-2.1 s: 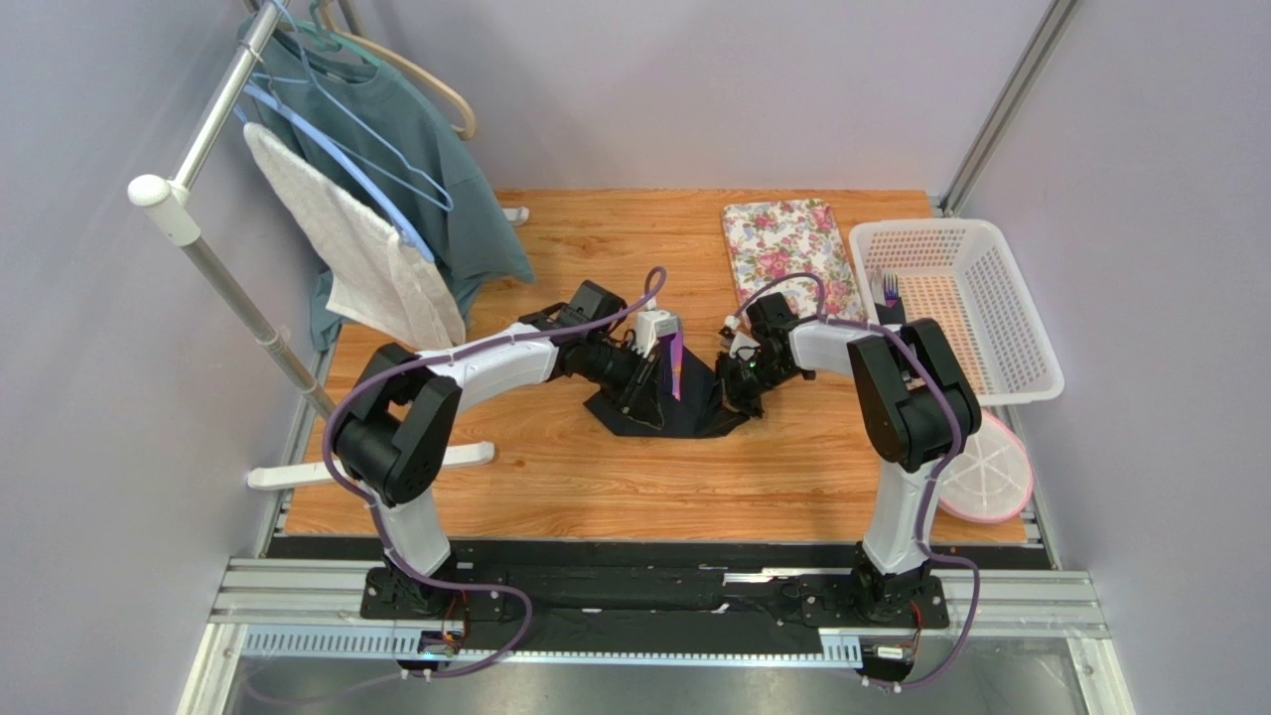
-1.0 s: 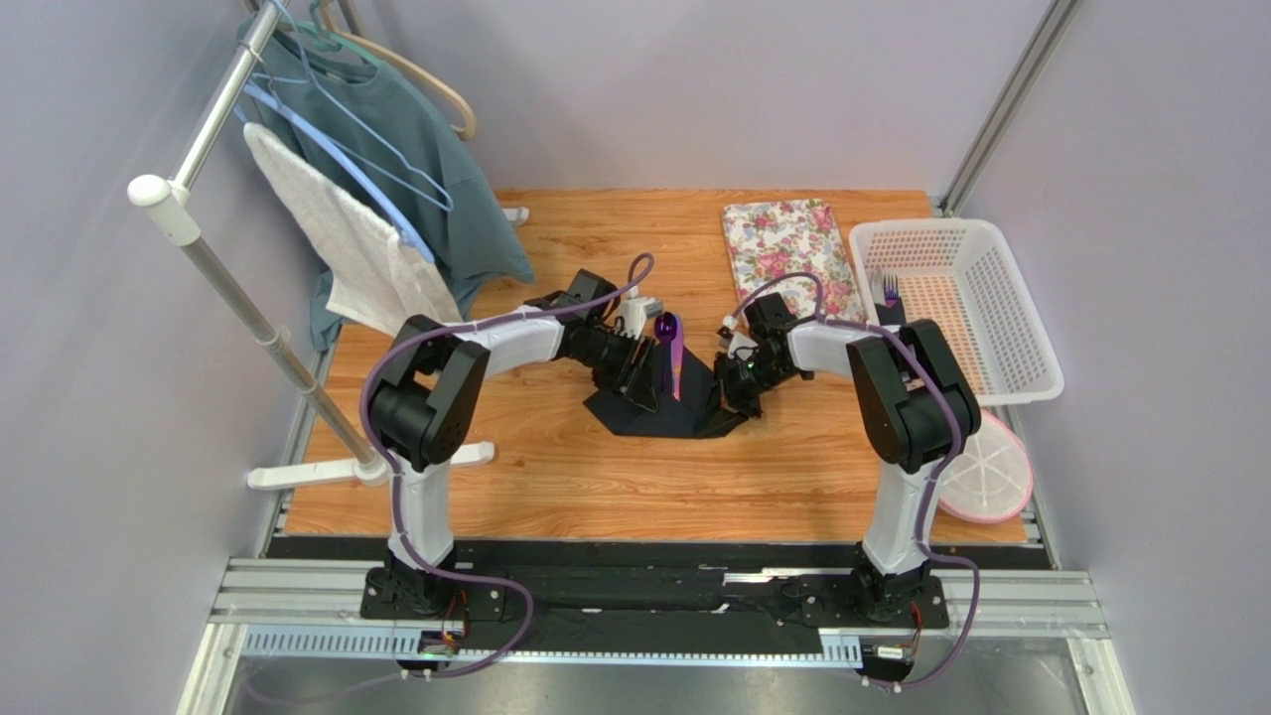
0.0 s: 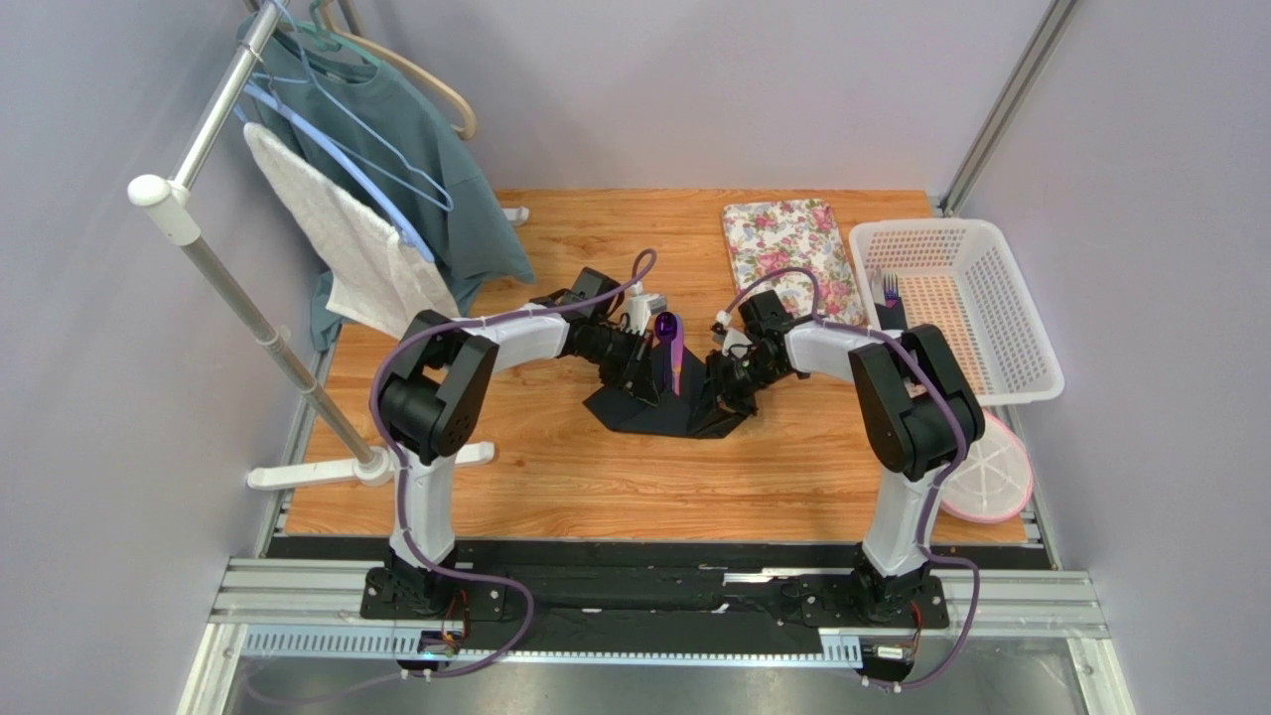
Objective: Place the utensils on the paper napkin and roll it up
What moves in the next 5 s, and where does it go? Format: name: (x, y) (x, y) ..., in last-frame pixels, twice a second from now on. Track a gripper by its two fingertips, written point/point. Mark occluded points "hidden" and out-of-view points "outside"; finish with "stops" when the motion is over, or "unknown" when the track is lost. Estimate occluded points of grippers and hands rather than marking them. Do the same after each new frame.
robot's left gripper: (658, 402)/(658, 402) (659, 399)/(660, 399) (657, 406)/(661, 407) (659, 424)/(663, 424) (649, 426)/(653, 427) (635, 427)/(639, 427) (615, 431)/(619, 430) (639, 424)/(643, 425) (635, 428)/(637, 428) (636, 422)/(639, 422) (643, 419)/(644, 419)

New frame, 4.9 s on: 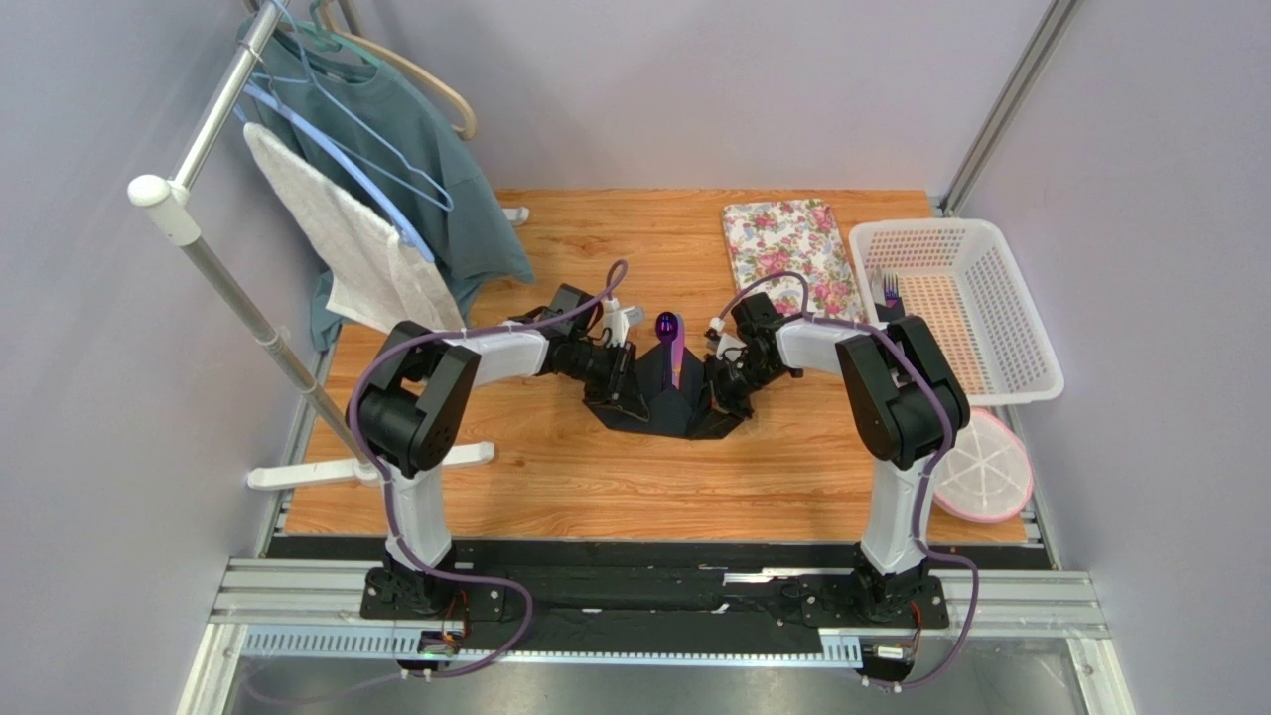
robot's left gripper: (645, 415)/(647, 415) (640, 421)/(640, 421) (640, 421)/(640, 421) (640, 427)/(640, 427) (640, 429)/(640, 429) (640, 429)/(640, 429) (652, 408)/(652, 408) (676, 397)/(676, 397) stops
robot's right gripper: (688, 436)/(688, 436) (689, 435)/(689, 435) (703, 434)/(703, 434) (714, 436)/(714, 436) (701, 427)/(701, 427) (682, 411)/(682, 411) (683, 413)/(683, 413) (682, 413)/(682, 413) (683, 413)/(683, 413) (709, 395)/(736, 404) (719, 405)/(752, 416)

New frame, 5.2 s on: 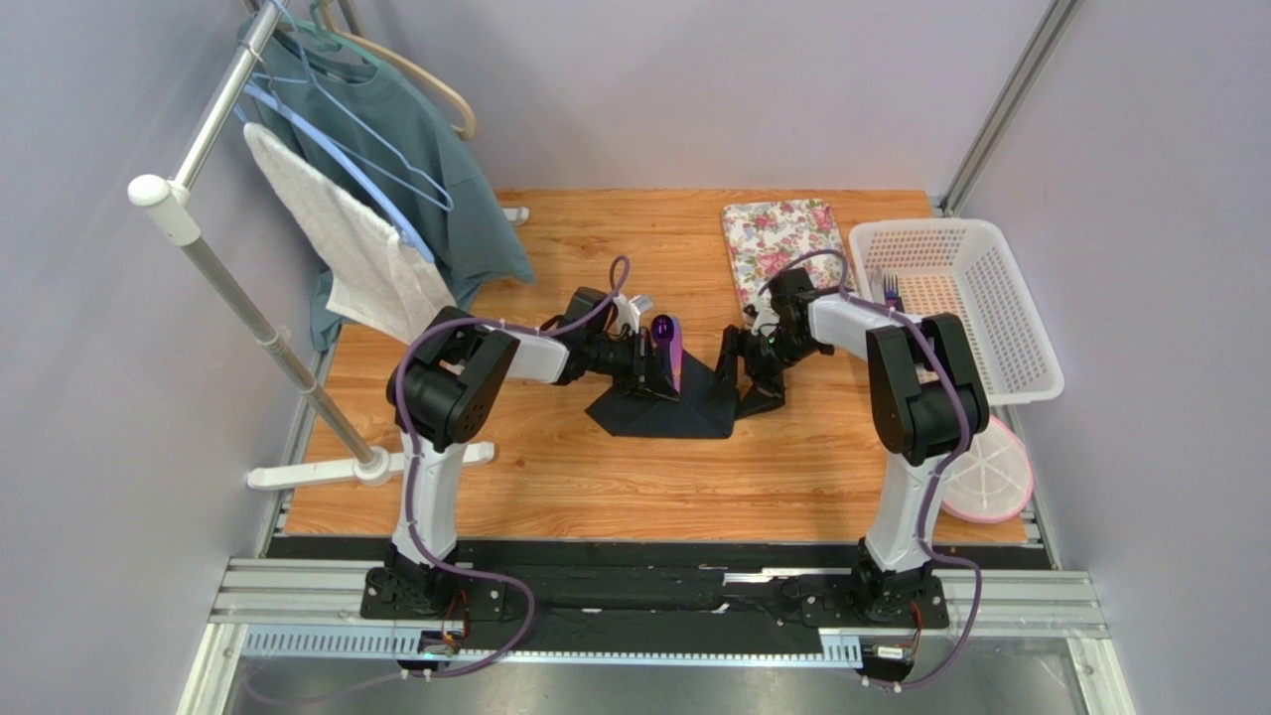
robot's right gripper: (705, 402)/(734, 417) (689, 387)/(708, 403) (697, 401)/(718, 421) (700, 407)/(720, 427) (712, 388)/(712, 388) (702, 371)/(716, 383) (701, 403)/(720, 424) (708, 392)/(724, 415) (717, 401)/(717, 401) (691, 389)/(691, 389) (676, 399)/(676, 399)

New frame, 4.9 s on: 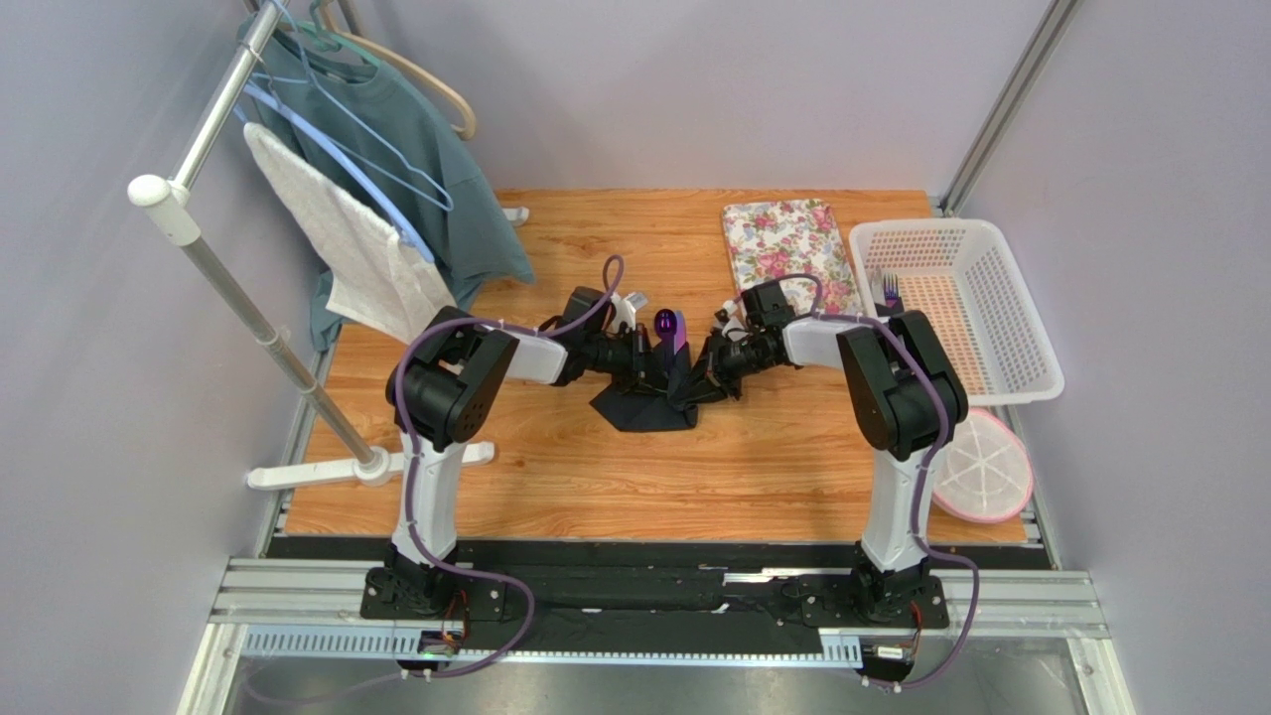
robot's left gripper: (677, 391)/(677, 391) (671, 383)/(671, 383) (656, 408)/(656, 408) (654, 412)/(654, 412) (655, 412)/(655, 412) (654, 412)/(654, 412) (628, 374)/(632, 372) (629, 365)/(630, 364) (644, 389)/(644, 389) (634, 403)/(634, 403) (634, 403)/(634, 403)
robot's right gripper: (673, 399)/(673, 399) (680, 400)/(680, 400) (678, 401)/(678, 401) (666, 403)/(666, 403) (655, 397)/(655, 397) (648, 398)/(651, 402) (633, 381)/(656, 407) (642, 393)/(651, 404) (643, 396)/(650, 403) (647, 397)/(654, 404) (655, 414)/(658, 417)

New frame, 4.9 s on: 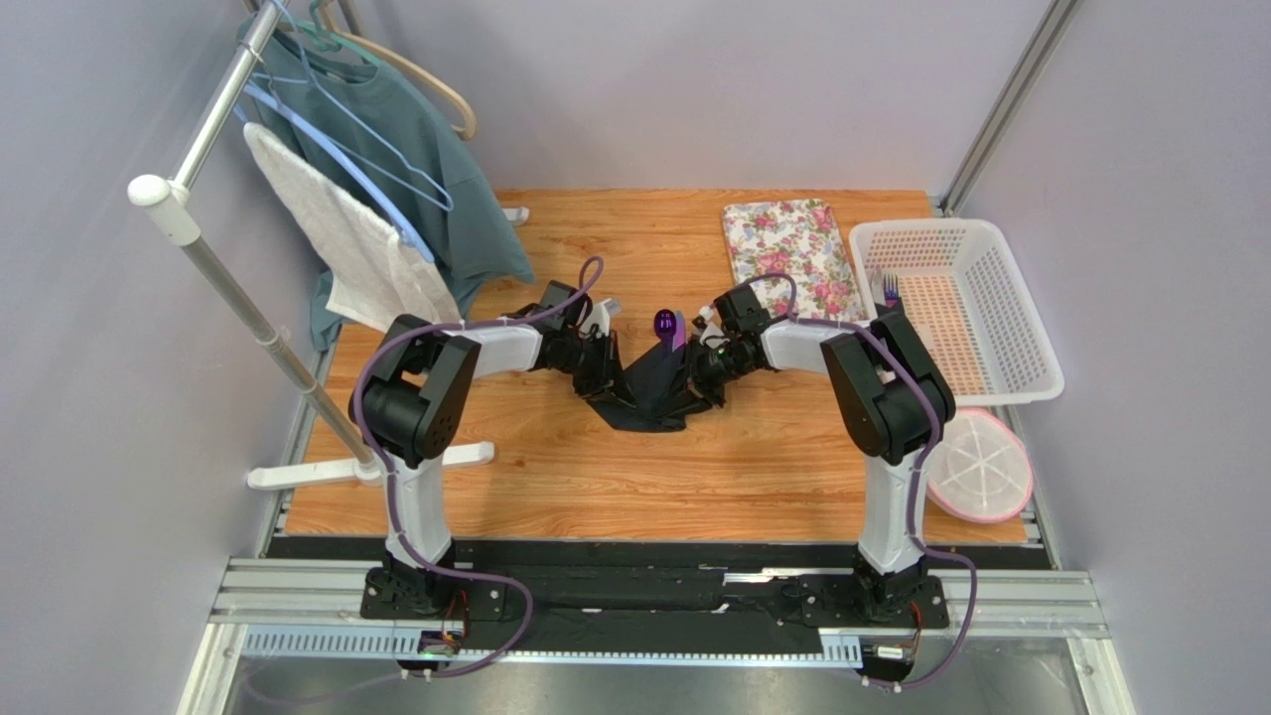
robot's left gripper: (634, 403)/(634, 403) (641, 395)/(642, 395) (647, 404)/(647, 404) (645, 406)/(645, 406) (645, 406)/(645, 406) (645, 406)/(645, 406) (645, 406)/(645, 406) (662, 392)/(664, 392) (658, 415)/(658, 415) stops
robot's right gripper: (655, 413)/(658, 415) (657, 420)/(660, 422) (658, 421)/(662, 424) (661, 428)/(666, 431) (661, 429)/(665, 431) (659, 373)/(659, 373) (658, 388)/(658, 388) (656, 389)/(656, 389) (655, 389)/(657, 389) (653, 373)/(655, 374) (656, 397)/(657, 398)

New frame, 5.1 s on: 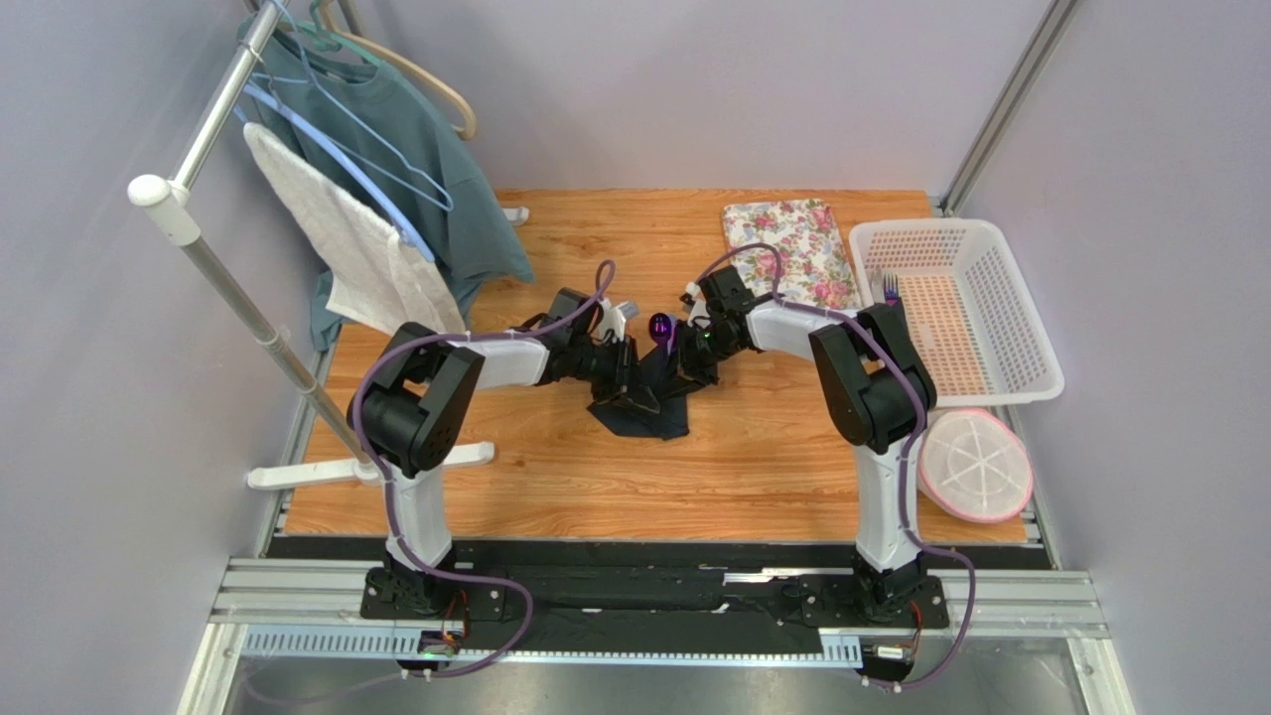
robot's left gripper: (657, 409)/(659, 409) (664, 419)/(664, 419) (662, 420)/(662, 420) (662, 420)/(662, 420) (631, 391)/(646, 388) (581, 413)/(613, 405) (630, 412)/(653, 401) (637, 395)/(661, 384) (624, 423)/(640, 411) (620, 439)/(638, 422) (619, 423)/(627, 417)

